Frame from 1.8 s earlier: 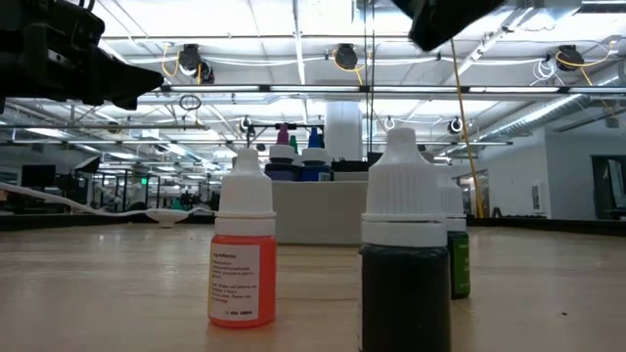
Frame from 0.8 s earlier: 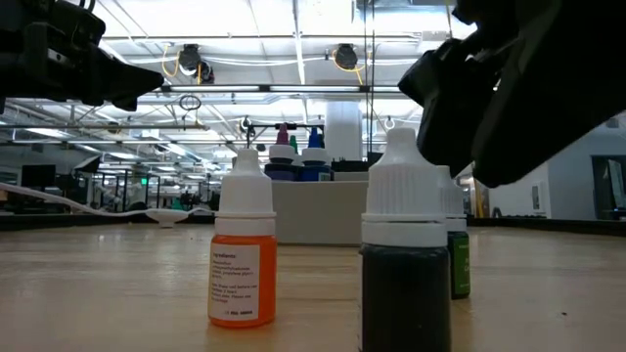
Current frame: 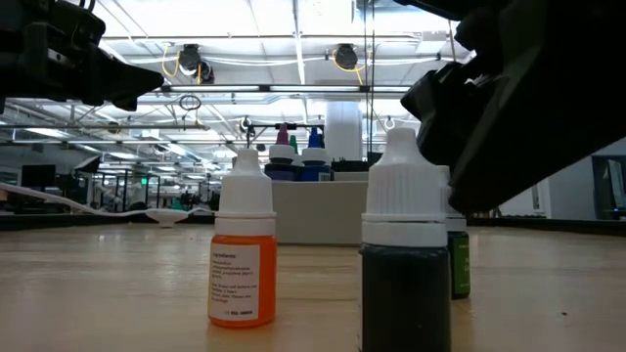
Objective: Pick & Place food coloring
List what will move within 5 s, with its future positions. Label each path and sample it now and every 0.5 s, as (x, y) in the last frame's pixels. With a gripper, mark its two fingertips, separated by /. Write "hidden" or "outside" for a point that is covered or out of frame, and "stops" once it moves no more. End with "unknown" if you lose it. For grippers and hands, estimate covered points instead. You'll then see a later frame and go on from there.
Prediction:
green food coloring bottle: (446, 235) (446, 235) (446, 235) (446, 235) (451, 236) (457, 237) (481, 164) hidden (441, 54) (495, 22) (512, 61)
robot's right gripper: (451, 170)/(413, 182) (446, 170)/(410, 181) (452, 169)/(413, 181) (459, 168)/(420, 180) (446, 186)/(419, 192) (444, 181)/(430, 185) (450, 105)/(437, 111) (398, 149)/(392, 152) (429, 19)/(424, 26) outside/(490, 0) (511, 39)/(506, 45)

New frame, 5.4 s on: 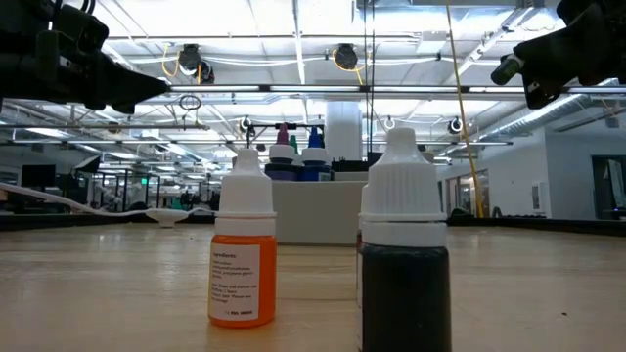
green food coloring bottle: (512, 66) (512, 66) (508, 61) (454, 27) (360, 56) (350, 102) (362, 136) (362, 154) hidden hidden hidden
robot's right gripper: (511, 42)/(506, 48) (511, 43)/(506, 49) (508, 40)/(503, 46) (455, 5)/(452, 12) (355, 28)/(356, 33) (351, 85)/(353, 87) (362, 123)/(364, 125) (356, 151)/(359, 152) (355, 173)/(358, 174) (355, 179)/(357, 179) (354, 180)/(357, 180)

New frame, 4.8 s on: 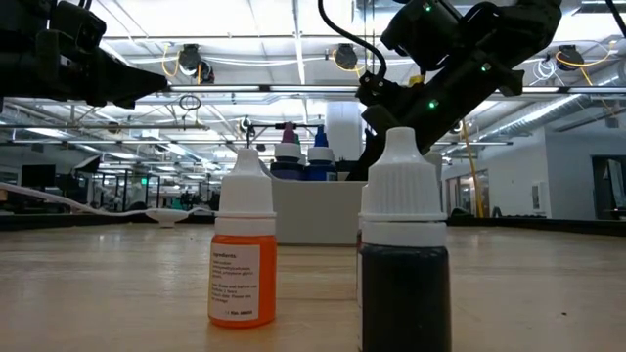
robot's left gripper: (169, 82)/(167, 81) (169, 82)/(167, 81) (169, 82)/(167, 81) (169, 84)/(167, 82) (169, 83)/(167, 82) (169, 83)/(167, 81) (182, 77)/(180, 76) (232, 26)/(227, 24) (297, 62)/(275, 44) (315, 110)/(221, 25) (294, 189)/(196, 174)
robot's right gripper: (355, 179)/(357, 180) (353, 180)/(357, 180) (353, 167)/(357, 168) (393, 57)/(393, 58) (470, 39)/(470, 39) (477, 79)/(477, 79) (478, 87)/(478, 87) (477, 75)/(477, 75) stops

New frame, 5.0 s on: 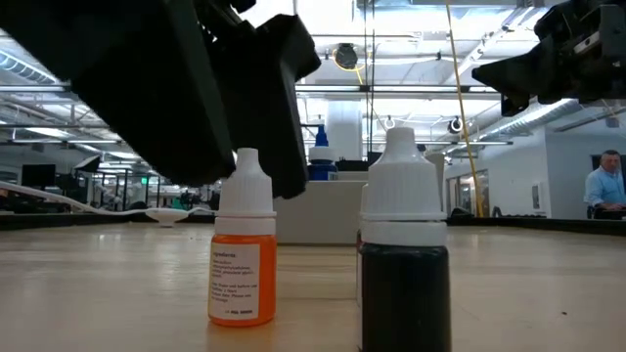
orange food coloring bottle: (244, 242) (244, 242) (246, 241) (248, 240) (257, 160) (254, 2) (186, 28) (189, 68) (211, 72) (286, 67) hidden
robot's left gripper: (294, 189)/(196, 174) (274, 230)/(173, 245) (284, 225)/(172, 232) (282, 226)/(219, 229) (281, 220)/(263, 220) outside (184, 24)/(177, 17) (203, 70)/(200, 65) (216, 73)/(214, 70) (289, 59)/(287, 55) (393, 111)/(393, 110)
robot's right gripper: (476, 71)/(476, 71) (476, 72)/(476, 72) (476, 72)/(476, 72) (476, 72)/(476, 72) (476, 72)/(476, 72) (476, 74)/(476, 74) (476, 73)/(476, 73) (471, 77)/(471, 77) (468, 84)/(468, 84) (468, 60)/(468, 60) (467, 67)/(467, 67)

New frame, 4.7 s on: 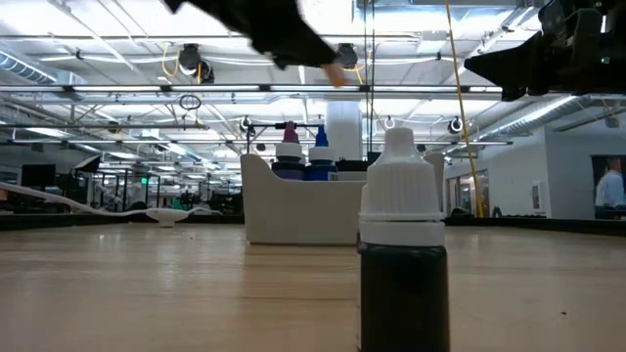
robot's left gripper: (339, 63)/(338, 59) (406, 143)/(407, 143) (399, 162)/(400, 162) (399, 163)/(399, 163) (396, 111)/(397, 110) (404, 162)/(405, 162) (401, 187)/(402, 188) (400, 189)/(401, 191) (403, 189)/(404, 189) (406, 204)/(408, 206) (395, 174)/(397, 178)

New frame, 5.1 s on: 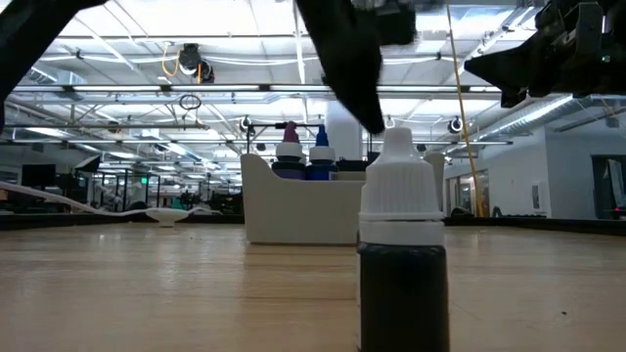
robot's left gripper: (383, 140)/(384, 140) outside (186, 60)/(186, 59) (169, 85)/(169, 85) (153, 63)/(153, 63) (154, 64)/(150, 62) (154, 63)/(151, 60) (155, 60)/(151, 57) (154, 65)/(150, 62) stops
robot's right gripper: (467, 64)/(467, 64) (470, 62)/(470, 62) (469, 66)/(469, 66) (469, 69)/(469, 69) (469, 73)/(469, 73) (463, 56)/(463, 56) (380, 26)/(380, 26) (292, 21)/(291, 22) (341, 23)/(300, 51) (417, 117)/(345, 136) (415, 169)/(352, 176)

